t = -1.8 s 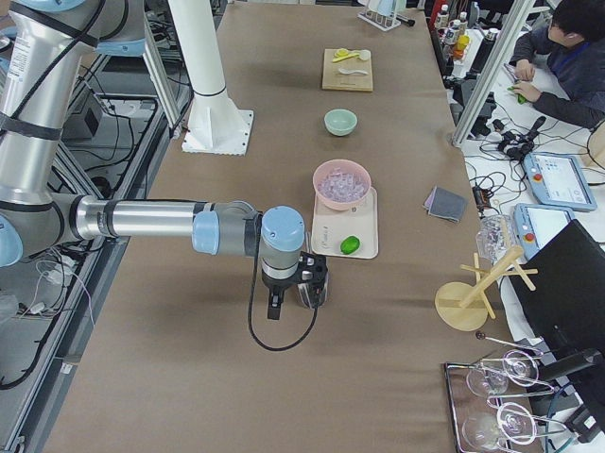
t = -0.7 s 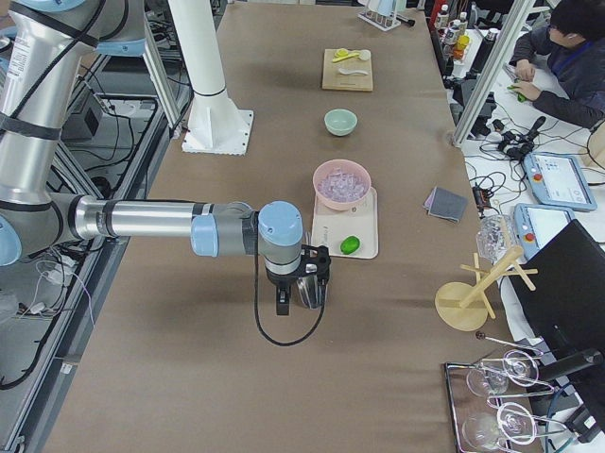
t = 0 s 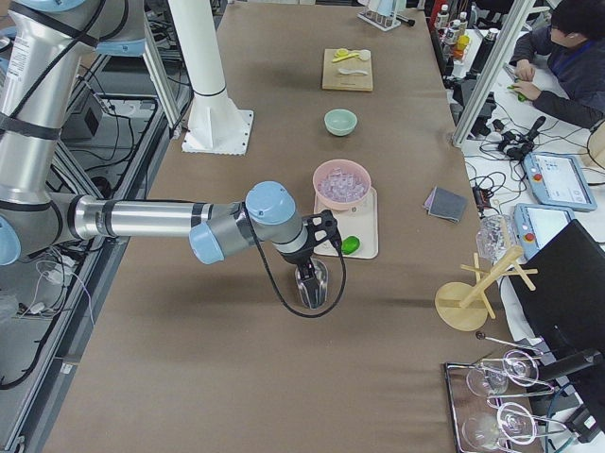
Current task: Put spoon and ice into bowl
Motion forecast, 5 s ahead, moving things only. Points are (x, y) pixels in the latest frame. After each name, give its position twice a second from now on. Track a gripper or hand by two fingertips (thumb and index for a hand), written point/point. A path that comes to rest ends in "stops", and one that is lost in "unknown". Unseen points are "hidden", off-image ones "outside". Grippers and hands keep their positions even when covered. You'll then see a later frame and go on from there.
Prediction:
white spoon: (353, 72) (353, 72) (353, 72) (353, 72) (353, 72) (353, 72) (353, 72) (353, 72) (353, 72) (351, 82) (350, 95)
robot's left gripper: outside outside (350, 2)/(342, 6) (352, 21)/(348, 27) (360, 39)/(358, 47) (364, 56)/(363, 63) (362, 65)/(361, 71) (360, 70)/(359, 74) (360, 72)/(359, 72) (361, 72)/(361, 73) (357, 90)/(357, 91)
robot's right gripper: (306, 255)/(315, 285) (316, 235)/(326, 264) (326, 198)/(332, 226) (335, 178)/(336, 201) (338, 164)/(337, 183) (339, 160)/(338, 177) (340, 159)/(339, 176) (340, 159)/(339, 176) (340, 159)/(339, 176) (339, 162)/(338, 179) (343, 161)/(344, 178)

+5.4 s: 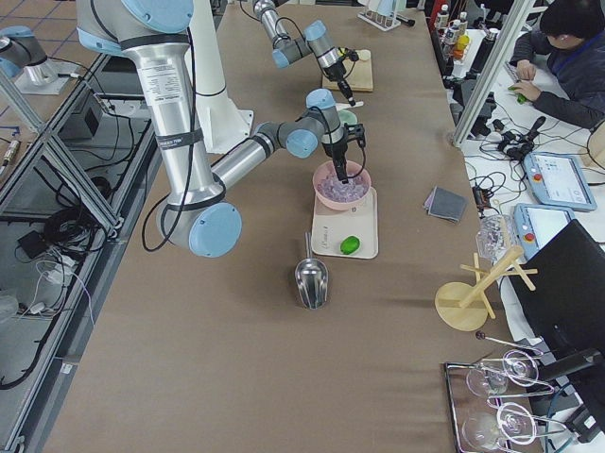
white spoon: (349, 106) (349, 111) (350, 116) (350, 120) (350, 120) hidden hidden hidden (350, 120) stops
clear ice cube: (345, 191) (345, 191) (345, 191) (345, 191) (345, 188) (346, 177) (348, 166) (346, 154) (344, 143) (339, 132) (334, 122)
hand on the left: (516, 82)/(511, 87) (516, 81)/(511, 86) (516, 81)/(511, 85) (516, 81)/(510, 85) (516, 82)/(511, 86) (517, 79)/(511, 83) (518, 77)/(512, 80) (519, 75)/(513, 79) (520, 74)/(514, 78) (522, 68)/(517, 69) (525, 61)/(520, 60)
robot's left gripper: (353, 105)/(353, 105) (350, 110)/(351, 112) (351, 90)/(351, 94) (352, 84)/(352, 89) (351, 85)/(352, 89) (351, 85)/(352, 90) (355, 80)/(356, 85) (364, 53)/(362, 63) (370, 12)/(363, 24) outside outside
robot's right gripper: (344, 165)/(346, 182) (344, 165)/(346, 182) (345, 171)/(347, 187) (345, 179)/(346, 192) (344, 180)/(345, 190) (345, 181)/(345, 186) (347, 166)/(347, 171) (350, 149)/(350, 154) (347, 138)/(346, 143) (341, 126)/(340, 131) (337, 116)/(336, 121)

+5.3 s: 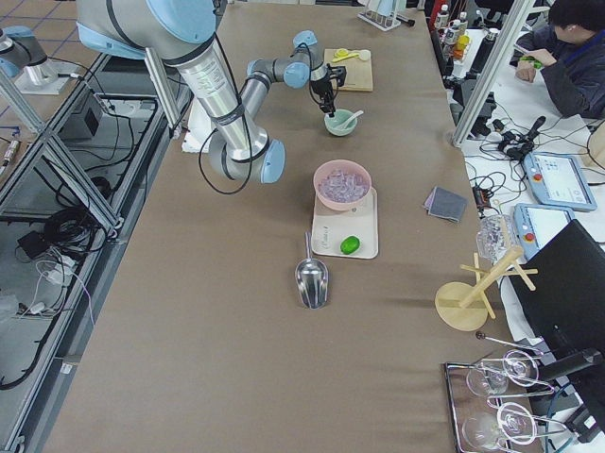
hand on the left: (527, 57)/(522, 54) (526, 57)/(521, 55) (526, 57)/(520, 56) (524, 59)/(518, 60) (520, 66)/(514, 69) (515, 74)/(508, 78) (513, 78)/(505, 83) stops
robot's left gripper: outside outside outside outside outside stops
robot's right gripper: (333, 113)/(332, 117) (334, 110)/(333, 116) (337, 101)/(334, 115) (352, 105)/(349, 120) (363, 128)/(365, 145) (367, 179)/(375, 199) (331, 262)/(341, 289) (291, 294)/(294, 325) stops

